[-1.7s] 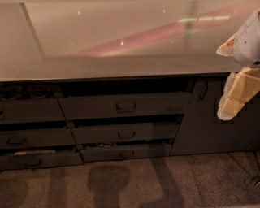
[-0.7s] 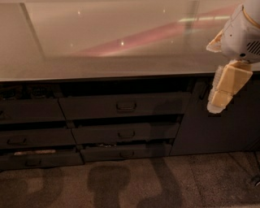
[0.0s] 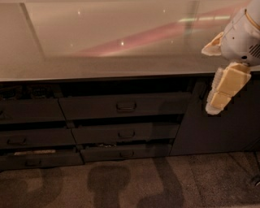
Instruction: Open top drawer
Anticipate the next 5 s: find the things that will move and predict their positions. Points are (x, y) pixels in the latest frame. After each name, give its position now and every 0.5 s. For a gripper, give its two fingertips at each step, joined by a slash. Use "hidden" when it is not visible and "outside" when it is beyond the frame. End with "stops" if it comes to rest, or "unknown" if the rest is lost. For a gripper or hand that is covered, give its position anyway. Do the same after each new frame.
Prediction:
robot gripper: (202, 52)/(210, 113) (192, 55)/(205, 113) (188, 56)/(203, 114) (185, 73)/(196, 131) (183, 82)/(193, 136) (183, 86)/(192, 134) (182, 90)/(191, 132) (182, 90)/(191, 134) (181, 91)/(191, 141) (177, 88)/(186, 137) (168, 80)/(175, 128)

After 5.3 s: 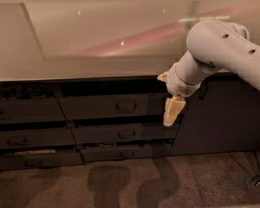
robot gripper: (158, 78)/(167, 125) (157, 82)/(166, 127) (156, 93)/(167, 134) (156, 96)/(168, 136) (156, 99)/(169, 139) (156, 99)/(169, 141) (157, 99)/(170, 143) (163, 92)/(173, 135) (167, 86)/(174, 127) (158, 86)/(167, 125) (155, 87)/(165, 124)

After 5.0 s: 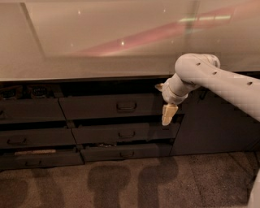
gray drawer with metal handle: (125, 100) (125, 100) (125, 100) (125, 100) (125, 100) (125, 100) (125, 100) (125, 100) (125, 102) (126, 105) (126, 106)
robot gripper: (155, 87)/(165, 124) (155, 89)/(165, 126) (158, 90)/(166, 127) (158, 90)/(165, 125) (158, 91)/(162, 117) (158, 91)/(159, 110) (158, 91)/(159, 108) (158, 91)/(159, 108) (158, 92)/(160, 108) (158, 97)/(160, 110) (159, 99)/(161, 111)

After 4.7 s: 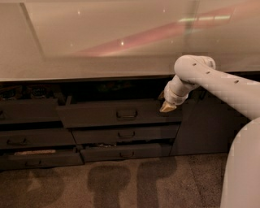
gray drawer with metal handle: (126, 106) (126, 107) (126, 108) (126, 110) (126, 111) (126, 112) (126, 114) (126, 115) (126, 117) stops
green chip bag: (114, 83) (114, 84) (114, 85) (114, 87) (114, 88) (113, 89) (113, 91) (113, 92) (113, 93) stops
robot gripper: (158, 98)/(160, 111) (159, 99)/(161, 111) (160, 100)/(162, 113) (161, 101)/(162, 115) (160, 103)/(162, 118) (160, 105)/(162, 120) (160, 108)/(163, 122) (160, 110)/(163, 125) (160, 111)/(164, 127) (160, 112)/(164, 128) (160, 114)/(164, 129)

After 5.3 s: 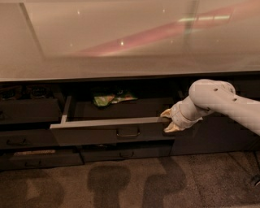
gray drawer with metal handle: (126, 119) (126, 120) (126, 120) (126, 120) (126, 123) (127, 126) stops
green chip bag: (113, 96) (113, 97) (113, 97) (113, 97) (113, 100) (113, 102) stops
robot gripper: (160, 116)/(164, 131) (160, 117)/(164, 132) (160, 117)/(164, 132) (160, 117)/(164, 132) (159, 113)/(169, 142) (158, 109)/(174, 151) (158, 109)/(174, 151) (162, 102)/(178, 148) (162, 102)/(176, 145) (163, 109)/(172, 138) (165, 117)/(168, 129)

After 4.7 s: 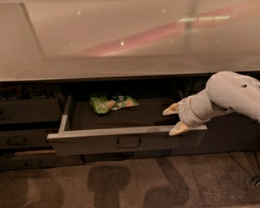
gray drawer with metal handle: (127, 126) (127, 126) (127, 126) (127, 126) (127, 127) (127, 129) (127, 133) (128, 141) (129, 145) (129, 147) (129, 148)
green chip bag: (113, 102) (113, 102) (113, 102) (113, 102) (113, 103) (113, 104) (113, 109) (114, 117) (114, 122) (114, 124) (114, 125)
robot gripper: (163, 114)/(170, 134) (165, 119)/(168, 127) (166, 121)/(167, 125) (165, 120)/(167, 125) (166, 121)/(167, 125) (165, 122)/(167, 127) (165, 131)/(167, 135) (165, 140)/(167, 145) (166, 143)/(168, 147) (166, 140)/(170, 150) (164, 133)/(175, 157)

